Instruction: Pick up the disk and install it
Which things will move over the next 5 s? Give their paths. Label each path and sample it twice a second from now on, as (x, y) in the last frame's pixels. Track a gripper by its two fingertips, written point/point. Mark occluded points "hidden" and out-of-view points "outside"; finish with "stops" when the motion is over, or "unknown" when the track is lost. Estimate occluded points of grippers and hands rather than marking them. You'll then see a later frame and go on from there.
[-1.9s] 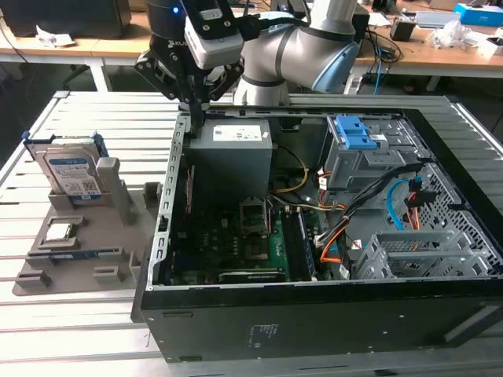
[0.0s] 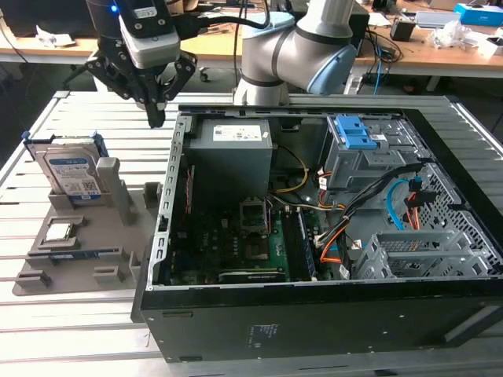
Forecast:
black two-finger robot gripper: (153, 127)/(160, 126) (147, 127)/(153, 126) (141, 127)/(147, 126) (134, 127)/(140, 126) (126, 127)/(132, 126) (117, 127)/(123, 126) (110, 127)/(116, 126) (103, 127)/(110, 126) (97, 127)/(104, 126) (91, 127)/(97, 126) (84, 127)/(90, 126)

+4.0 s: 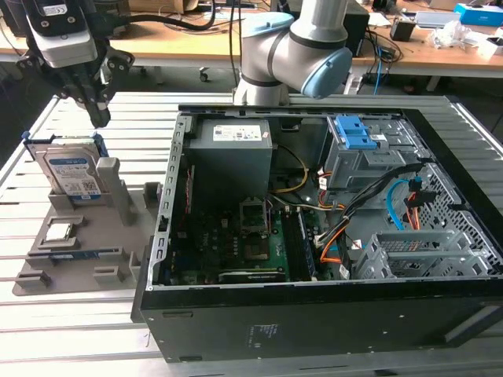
black two-finger robot gripper: (97, 127)/(104, 126) (91, 127)/(97, 126) (84, 127)/(90, 126) (77, 127)/(84, 126) (71, 127)/(77, 126) (64, 127)/(71, 126) (58, 127)/(65, 126) (53, 127)/(59, 126) (47, 127)/(53, 126) (41, 127)/(47, 126) (34, 127)/(41, 126)

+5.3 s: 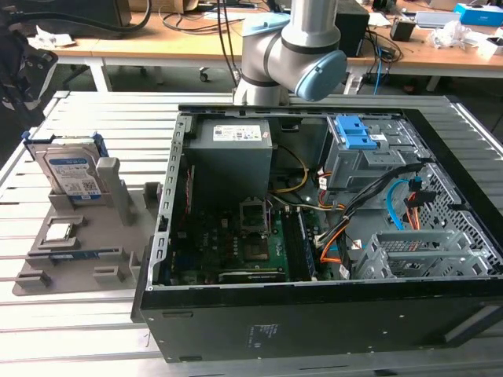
black two-finger robot gripper: (31, 127)/(37, 126) (21, 127)/(28, 126) (13, 128)/(19, 126) (6, 128)/(13, 126) stops

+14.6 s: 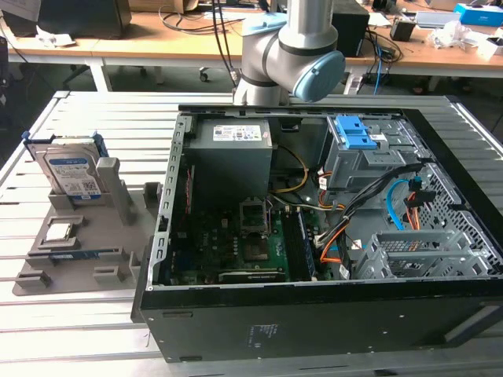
black two-finger robot gripper: (12, 129)/(13, 125) (14, 129)/(16, 125) (16, 129)/(18, 125) (18, 129)/(20, 125) (20, 129)/(22, 126) (22, 131)/(23, 127) (23, 133)/(25, 129) (25, 136)/(26, 132) (26, 139)/(28, 135) (27, 141)/(32, 132) (27, 143)/(40, 122)

